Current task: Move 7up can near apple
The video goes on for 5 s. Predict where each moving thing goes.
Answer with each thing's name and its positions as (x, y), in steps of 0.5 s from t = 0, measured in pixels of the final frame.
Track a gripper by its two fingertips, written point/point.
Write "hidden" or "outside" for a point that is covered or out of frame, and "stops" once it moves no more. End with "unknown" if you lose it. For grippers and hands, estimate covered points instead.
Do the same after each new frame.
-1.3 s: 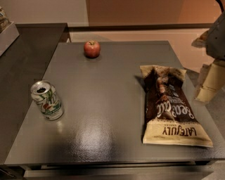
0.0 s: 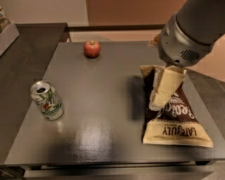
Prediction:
green and silver 7up can: (47, 101) (47, 101) (47, 101) (47, 101) (47, 101) (47, 101) (50, 98) (55, 92) (69, 76) (84, 62) (96, 56)
robot gripper: (155, 109)/(149, 45) (123, 118)/(120, 56) (94, 125)/(95, 65) (66, 129)/(73, 72) (48, 130)/(58, 76) (36, 126)/(49, 80) (38, 113)/(50, 86) (46, 99)/(55, 84) (60, 82)/(68, 68) (76, 66)/(83, 54) (88, 59)/(95, 48)

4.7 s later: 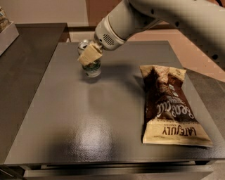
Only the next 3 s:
green and silver 7up can: (89, 59) (98, 55) (101, 55) (100, 52) stops
robot gripper: (81, 62)/(88, 51) (89, 58)/(96, 48) (94, 56)/(99, 47) (92, 54)/(98, 45) (92, 52)/(98, 44) stops

